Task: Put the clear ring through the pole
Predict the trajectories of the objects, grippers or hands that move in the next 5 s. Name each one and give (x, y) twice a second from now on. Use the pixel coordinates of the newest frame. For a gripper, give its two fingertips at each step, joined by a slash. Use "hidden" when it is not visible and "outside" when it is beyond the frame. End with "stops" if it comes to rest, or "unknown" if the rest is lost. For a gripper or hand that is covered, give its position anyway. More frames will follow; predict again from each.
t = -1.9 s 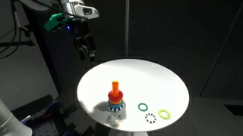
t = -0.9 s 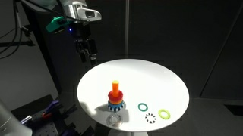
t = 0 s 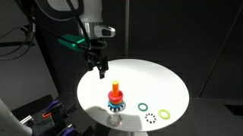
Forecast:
gripper: (101, 79)/(91, 71) (106, 87)/(95, 80) (112, 96)/(100, 88) (113, 102)/(101, 93) (113, 103)/(101, 94) (116, 108)/(105, 98) (117, 114)/(106, 103) (117, 118)/(106, 108) (118, 122)/(107, 112) (120, 124)/(109, 114) (121, 124)/(110, 114)

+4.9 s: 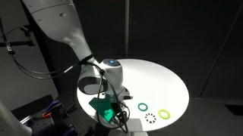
gripper: (121, 124)/(110, 114) (120, 124)/(110, 114) (121, 122)/(112, 115) (120, 122)/(114, 116) (122, 123)/(111, 113) (122, 124)/(111, 114) (123, 126)/(112, 116) (123, 128)/(113, 117) (123, 129)/(113, 118) (124, 130)/(113, 119) (124, 131)/(113, 120)

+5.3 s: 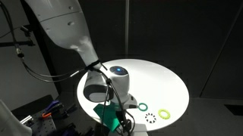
clear plastic ring: hidden hidden hidden (124, 101) (121, 92) (117, 82) (114, 78) (113, 78) (112, 79) (113, 81) (114, 83)
gripper: (124, 131)/(114, 120) (125, 130)/(115, 120) (126, 125)/(116, 114) (129, 114)/(118, 104) (126, 99)/(116, 90) (122, 87)/(112, 79) (119, 84)/(109, 77) (118, 83)/(108, 77) (117, 84)/(107, 78) (117, 86)/(108, 80) (118, 88)/(108, 81)

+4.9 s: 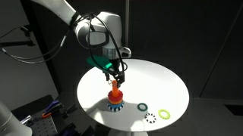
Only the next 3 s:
clear plastic ring: (114, 83) (114, 86) (115, 93) stops
gripper: (118, 88)/(108, 81) (118, 89)/(108, 82) (116, 91)/(106, 84) (116, 91)/(105, 84) (108, 85)/(99, 77) (102, 73)/(94, 65) (101, 62)/(93, 55)

